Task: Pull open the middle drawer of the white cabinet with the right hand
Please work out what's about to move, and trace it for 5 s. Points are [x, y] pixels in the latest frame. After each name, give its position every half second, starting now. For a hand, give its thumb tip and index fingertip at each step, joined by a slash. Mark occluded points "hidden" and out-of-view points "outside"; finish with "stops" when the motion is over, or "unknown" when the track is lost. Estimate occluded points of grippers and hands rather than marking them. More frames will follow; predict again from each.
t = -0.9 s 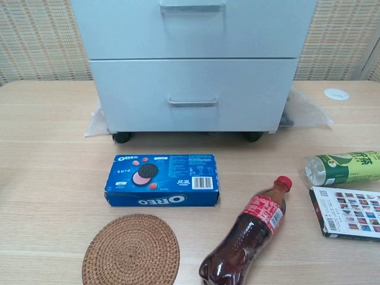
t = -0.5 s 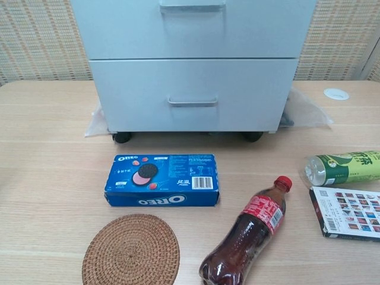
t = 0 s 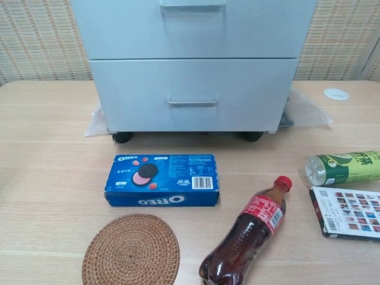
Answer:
white cabinet middle drawer: [193, 15] [193, 15] [193, 15] [193, 15] [193, 15] [193, 16] [193, 18] [193, 22] [192, 28] [192, 35] [192, 40]
right robot hand: outside [346, 68]/[295, 14] [290, 52]/[248, 4] [257, 40]/[220, 0] [244, 38]/[210, 2] [239, 43]/[207, 6] [242, 50]/[207, 9] [247, 57]/[206, 14] [249, 66]/[205, 21] [249, 75]/[200, 29] [250, 80]/[194, 35]

